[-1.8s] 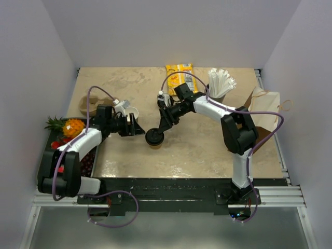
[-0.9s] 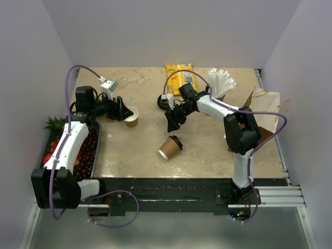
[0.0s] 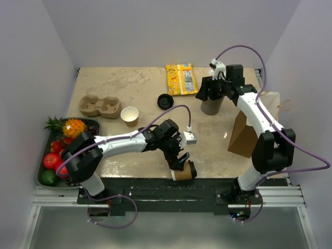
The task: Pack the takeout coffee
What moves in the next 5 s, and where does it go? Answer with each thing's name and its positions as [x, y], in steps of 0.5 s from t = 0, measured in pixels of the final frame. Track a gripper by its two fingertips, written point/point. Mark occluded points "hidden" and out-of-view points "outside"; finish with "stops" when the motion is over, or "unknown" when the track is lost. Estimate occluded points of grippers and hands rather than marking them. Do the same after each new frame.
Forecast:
brown coffee cup with black lid: [184, 171] [186, 174] [182, 157] [183, 139] [184, 140] [188, 142] [191, 146] [194, 152] [190, 155] [181, 144] [179, 134]
robot's left gripper: [178, 155]/[183, 169] [185, 169]/[187, 184] [182, 157]/[183, 170] [179, 133]/[186, 147] [178, 136]/[186, 148] [178, 138]/[186, 153] [188, 130]/[194, 146] [200, 136]/[208, 151] [197, 143]/[204, 156] [187, 129]/[195, 142] [183, 117]/[191, 131]
robot's right gripper: [196, 97]/[205, 95] [198, 102]/[206, 101] [196, 103]/[204, 100] [190, 102]/[198, 98] [189, 100]/[198, 95] [195, 117]/[203, 111] [197, 117]/[205, 111] [203, 115]/[210, 110] [203, 114]/[211, 110] [199, 110]/[206, 105] [194, 103]/[201, 97]

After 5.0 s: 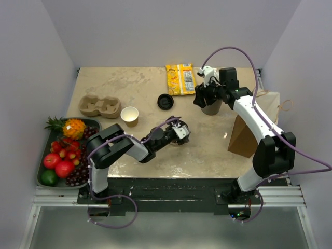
brown coffee cup with black lid: [178, 133] [178, 132] [175, 133] [174, 134] [172, 135] [171, 136] [168, 140] [163, 144] [161, 145] [160, 147] [159, 147]
robot's left gripper: [182, 118]/[190, 131] [180, 116]/[189, 129] [176, 118]/[185, 132] [176, 119]/[185, 133] [174, 120]/[184, 134] [171, 121]/[182, 135] [168, 127]/[178, 141] [163, 131]/[173, 146] [162, 132]/[172, 147] [161, 133]/[171, 148] [153, 132]/[166, 147]
robot's right gripper: [194, 102]/[201, 97] [192, 105]/[200, 99] [185, 116]/[191, 110] [181, 126]/[186, 121] [177, 127]/[182, 122] [176, 128]/[180, 123] [174, 128]/[178, 123] [174, 128]/[178, 123] [166, 133]/[169, 127] [163, 144]/[167, 138] [162, 145]/[167, 139]

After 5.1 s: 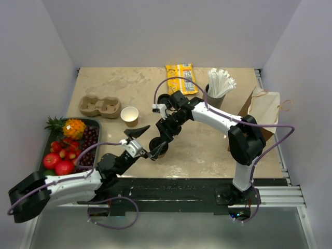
brown coffee cup with black lid: [159, 147] [158, 146] [158, 146] [158, 146] [155, 146] [138, 150] [130, 150] [122, 151] [118, 151] stops
brown paper cup with white interior: [130, 117] [130, 117] [130, 117] [130, 117] [130, 117] [130, 117] [130, 117] [130, 117] [130, 117] [130, 117] [137, 122]
robot's left gripper: [151, 126]/[165, 141] [152, 127]/[164, 145] [185, 120]/[185, 140] [188, 136]/[185, 154] [170, 143]/[169, 157] [145, 143]/[146, 158] [128, 145]/[131, 159] [147, 105]/[154, 119] [133, 112]/[142, 121] [136, 121]/[138, 124] [141, 127]/[141, 128]
robot's right gripper: [162, 145]/[167, 138] [161, 132]/[166, 125] [189, 92]/[198, 86] [197, 97]/[207, 90] [198, 96]/[208, 89] [198, 95]/[208, 88] [196, 95]/[206, 89] [196, 94]/[206, 87] [197, 93]/[206, 86] [191, 97]/[199, 90] [182, 99]/[188, 92]

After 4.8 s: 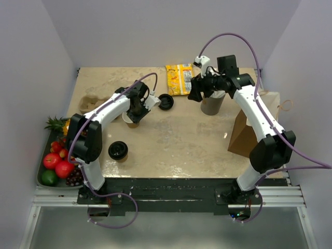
brown paper cup with white interior: [131, 118] [143, 128] [155, 138] [160, 143] stops
robot's left gripper: [136, 123]/[137, 124] [152, 137]/[153, 138] [161, 147]/[161, 152] [154, 105]/[159, 116] [130, 101]/[138, 105] [131, 102]/[139, 107] [131, 105]/[139, 109] [134, 102]/[142, 104] [154, 93]/[159, 94] [158, 93]/[162, 94] [160, 95]/[162, 95]
robot's right gripper: [188, 98]/[196, 91] [175, 101]/[181, 93] [173, 99]/[178, 92] [170, 95]/[175, 88] [168, 97]/[173, 90] [168, 100]/[172, 94] [168, 96]/[171, 92] [169, 94]/[170, 92] [168, 94]/[170, 93] [169, 91]/[172, 88] [170, 89]/[173, 87]

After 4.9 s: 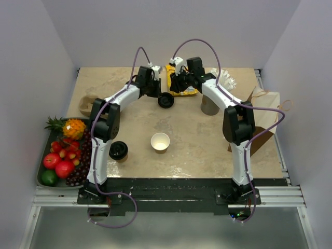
black plastic lid: [166, 100] [166, 100] [166, 101] [161, 107] [160, 118] [160, 129] [161, 132] [160, 135] [160, 137] stops
robot's left gripper: [160, 95]/[162, 95] [161, 96]/[162, 97] [162, 92]/[163, 93] [156, 100]/[157, 101] [159, 115]/[160, 116] [159, 122]/[159, 123] [160, 126]/[161, 127] [159, 129]/[159, 130] [159, 130]/[159, 132] [161, 135]/[161, 137] [160, 134]/[160, 136]
robot's right gripper: [170, 89]/[173, 87] [172, 89]/[174, 86] [173, 89]/[176, 86] [185, 88]/[189, 85] [187, 107]/[191, 103] [182, 115]/[186, 111] [179, 116]/[183, 111] [176, 134]/[179, 125] [171, 133]/[173, 125] [168, 132]/[171, 124] [167, 135]/[169, 127]

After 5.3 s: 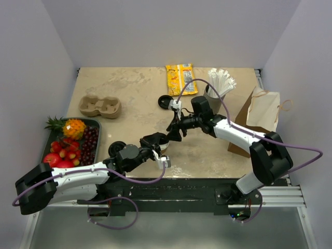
black plastic lid: [160, 139] [158, 138] [158, 138] [157, 139] [157, 139] [157, 139] [157, 137] [159, 129] [160, 127] [155, 131] [154, 134]
robot's left gripper: [159, 133]/[160, 135] [158, 132]/[159, 135] [160, 131]/[163, 139] [147, 118]/[154, 125] [148, 130]/[154, 133] [147, 133]/[151, 134] [150, 134]/[151, 134] [151, 123]/[152, 123] [156, 121]/[156, 123] [151, 129]/[151, 130] [151, 139]/[152, 140]
robot's right gripper: [165, 139]/[166, 130] [165, 136]/[166, 134] [167, 131]/[167, 129] [168, 131]/[169, 125] [170, 129]/[172, 122] [170, 129]/[172, 122] [170, 128]/[172, 121] [172, 121]/[176, 114] [178, 108]/[184, 102] [178, 112]/[184, 107] [177, 116]/[183, 110]

